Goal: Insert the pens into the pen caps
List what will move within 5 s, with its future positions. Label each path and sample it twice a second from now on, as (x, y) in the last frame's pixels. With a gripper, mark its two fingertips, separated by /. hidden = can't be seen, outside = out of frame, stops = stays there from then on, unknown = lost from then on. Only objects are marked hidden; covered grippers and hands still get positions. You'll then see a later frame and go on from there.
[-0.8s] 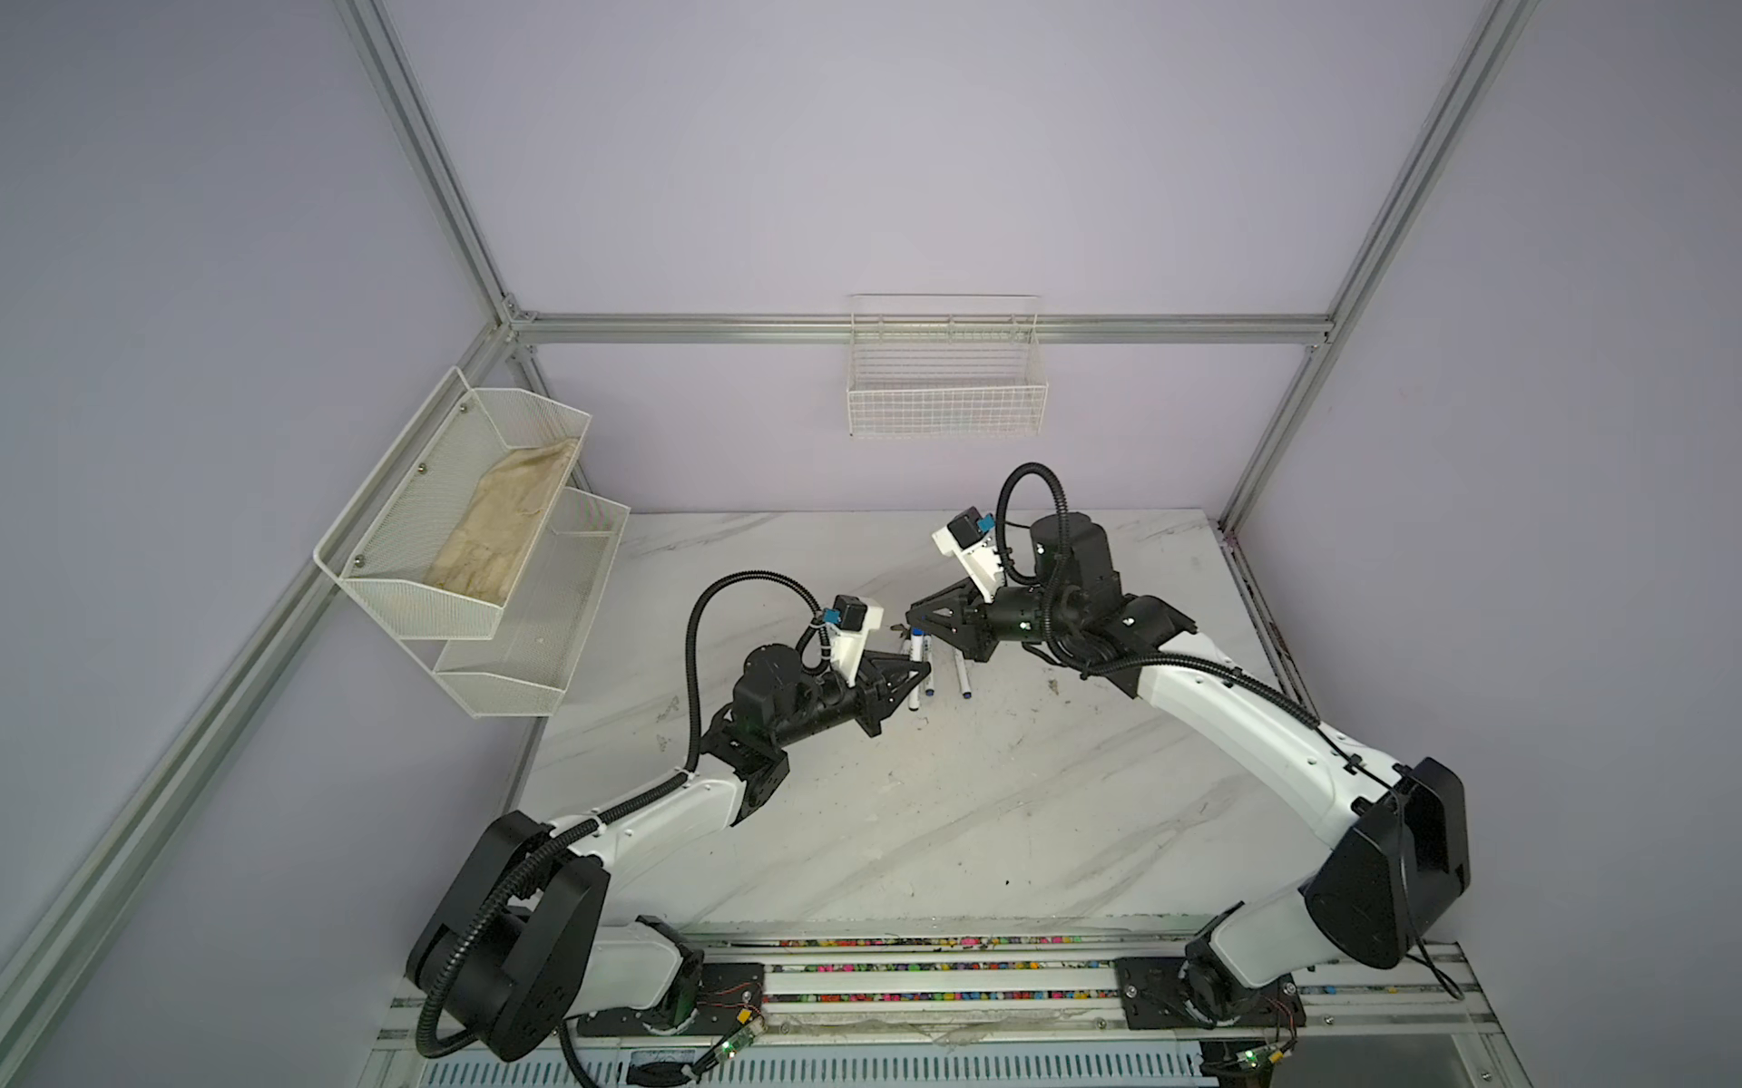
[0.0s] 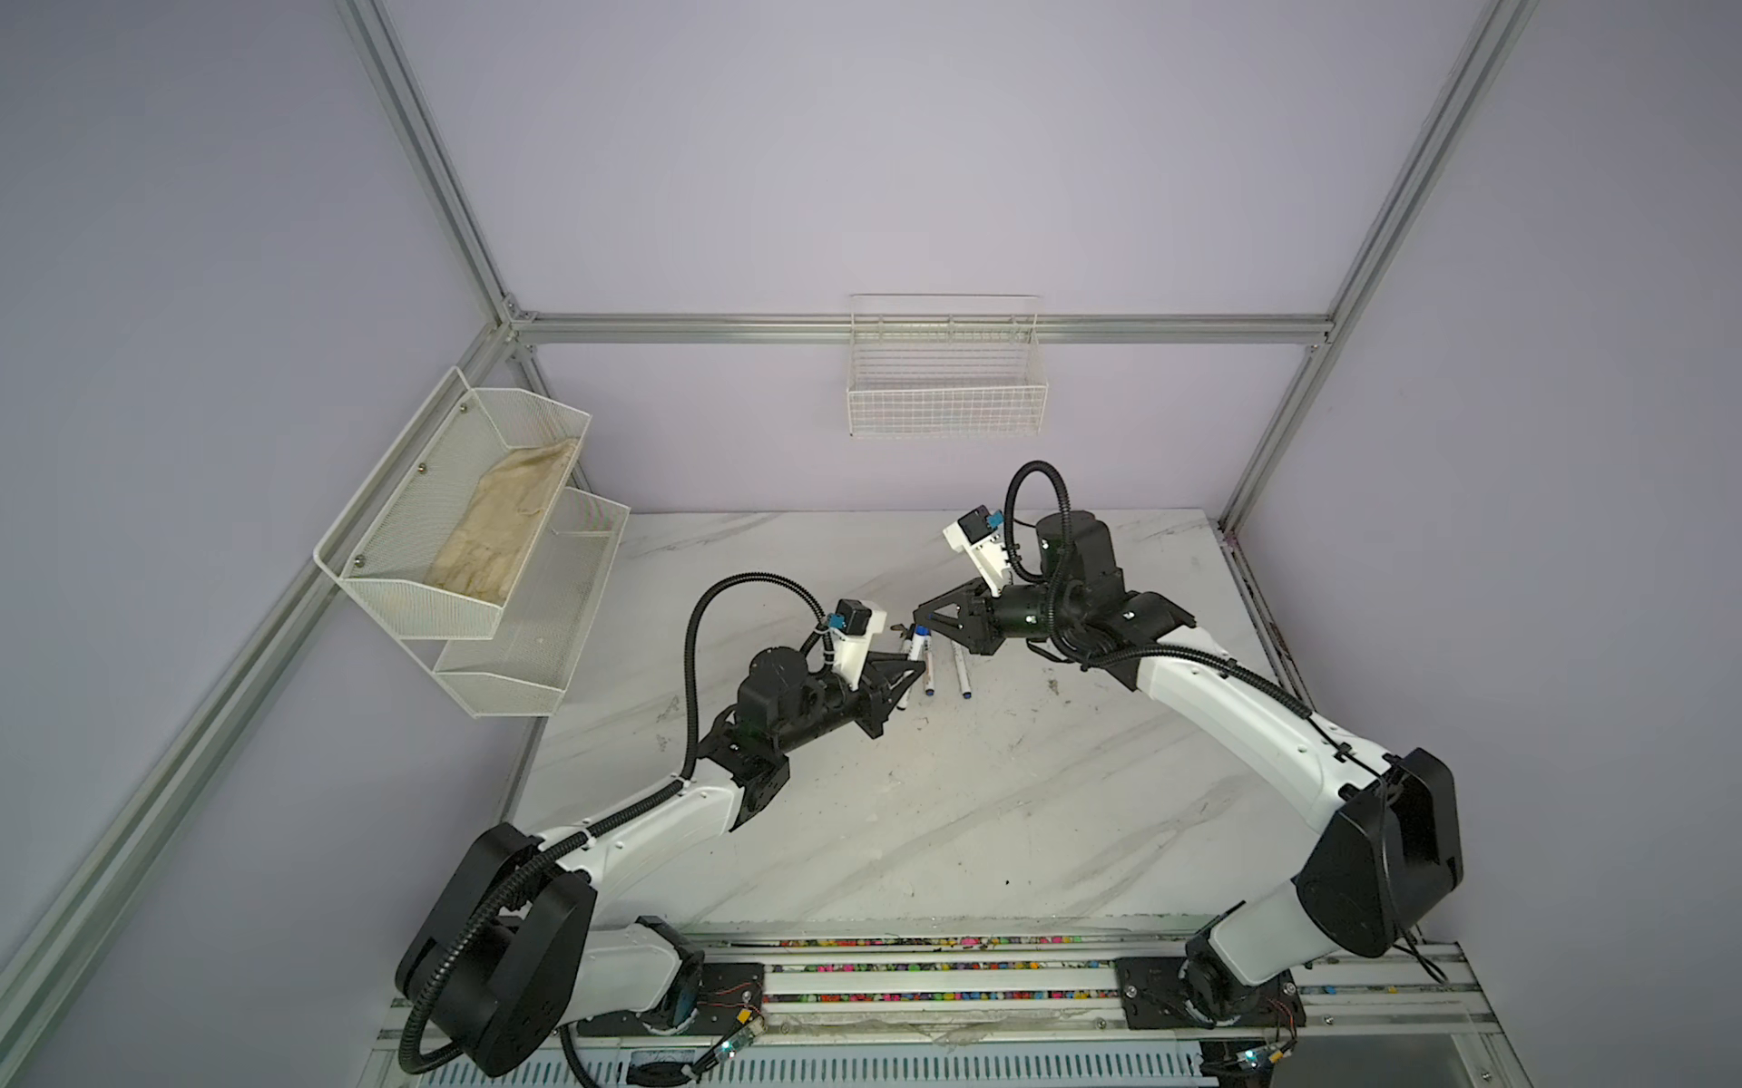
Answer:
white pen with blue cap: (915, 664) (921, 645) (928, 627) (928, 627) (926, 623) (939, 631) (980, 658) stops
robot's left gripper: (915, 657)/(920, 661) (932, 636)/(938, 639) (935, 633)/(941, 636) (936, 633)/(942, 636) (934, 629)/(940, 632) (919, 636)/(951, 649) (817, 659)/(868, 653) (794, 664)/(847, 655) (777, 664)/(831, 652) (669, 656)/(726, 638) (640, 688)/(701, 672)
robot's right gripper: (917, 619)/(921, 615) (938, 608)/(957, 596) (931, 612)/(945, 605) (927, 617)/(934, 613) (920, 616)/(924, 614) (930, 591)/(935, 590) (974, 643)/(982, 644) (978, 647)/(987, 648) (982, 640)/(1008, 642) (1087, 611)/(1133, 623) (1121, 642)/(1177, 655)

